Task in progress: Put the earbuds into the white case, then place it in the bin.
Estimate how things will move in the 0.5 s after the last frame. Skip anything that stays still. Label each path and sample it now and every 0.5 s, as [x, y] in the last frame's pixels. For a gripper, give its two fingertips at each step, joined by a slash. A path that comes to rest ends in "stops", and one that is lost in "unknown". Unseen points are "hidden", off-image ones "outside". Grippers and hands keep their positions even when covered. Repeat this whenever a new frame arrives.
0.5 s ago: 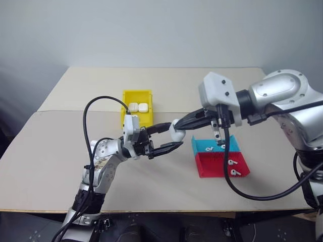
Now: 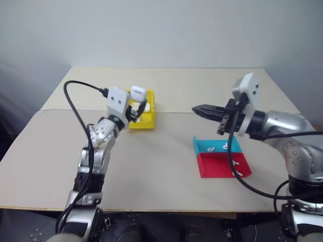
white earbud case: [138, 94] [142, 108]
left gripper: [133, 94]/[146, 99] [133, 103]/[145, 104]

